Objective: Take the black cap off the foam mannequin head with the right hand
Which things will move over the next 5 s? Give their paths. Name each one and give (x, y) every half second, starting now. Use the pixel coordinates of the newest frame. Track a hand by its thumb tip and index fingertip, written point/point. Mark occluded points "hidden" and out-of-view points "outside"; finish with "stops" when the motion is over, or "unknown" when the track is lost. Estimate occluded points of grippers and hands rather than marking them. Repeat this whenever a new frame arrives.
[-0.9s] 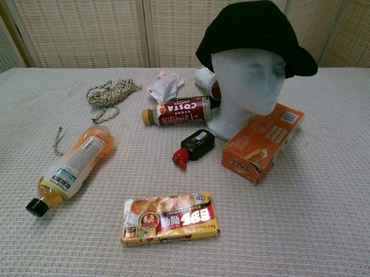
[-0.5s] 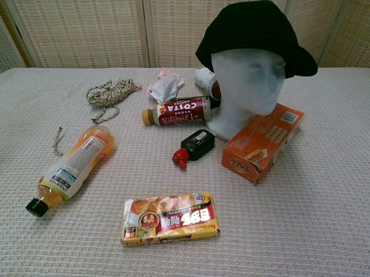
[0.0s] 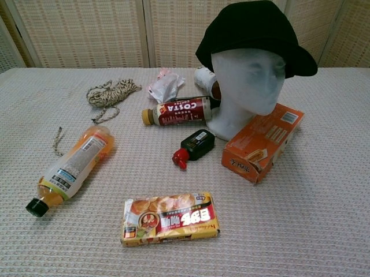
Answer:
black cap: (254, 36) (254, 36) (254, 35) (256, 31) (271, 25) (291, 29) (317, 45) (336, 75) (335, 98) (332, 110) (332, 110)
right robot hand: outside (360, 93)/(339, 42) (311, 81)/(296, 38) (311, 54)/(296, 24) (332, 20)/(320, 0) (345, 6)/(338, 0) outside outside outside outside outside

